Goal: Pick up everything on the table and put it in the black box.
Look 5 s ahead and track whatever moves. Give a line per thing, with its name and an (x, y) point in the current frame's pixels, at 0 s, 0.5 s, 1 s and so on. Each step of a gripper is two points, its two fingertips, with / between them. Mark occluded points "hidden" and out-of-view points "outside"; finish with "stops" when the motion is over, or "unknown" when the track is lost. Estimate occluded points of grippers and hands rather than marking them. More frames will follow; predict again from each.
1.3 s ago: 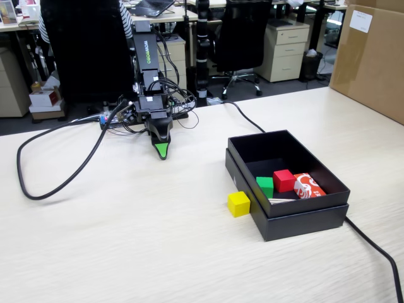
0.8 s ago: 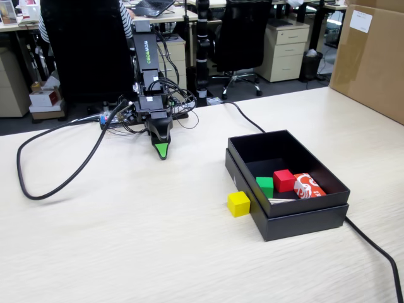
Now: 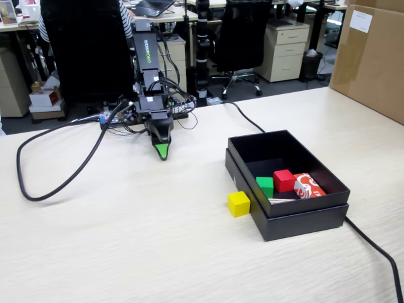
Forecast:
yellow cube: (239, 204) (239, 204) (239, 204) (239, 204) (239, 204) (238, 203) (235, 193) (254, 135) (260, 138) (258, 164) (258, 169)
black robot gripper: (163, 160)/(164, 143) (164, 155)/(169, 149) (177, 146)/(186, 140) (204, 157)/(217, 149) (219, 180)/(234, 180) (230, 199)/(246, 206) (228, 198)/(239, 203) (246, 144)/(260, 142) (253, 143)/(267, 145) (251, 162)/(265, 168) (249, 145)/(277, 138)

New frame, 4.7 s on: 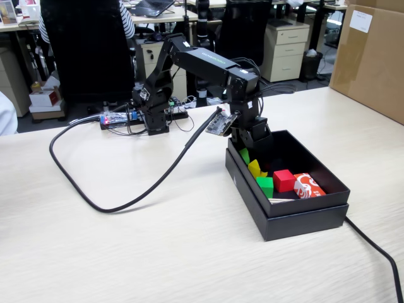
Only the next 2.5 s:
black robot gripper: (249, 165)/(264, 172) (226, 131)/(246, 119) (184, 118)/(191, 101) (168, 137)/(170, 128) (163, 155)/(165, 146) (163, 157)/(167, 141)

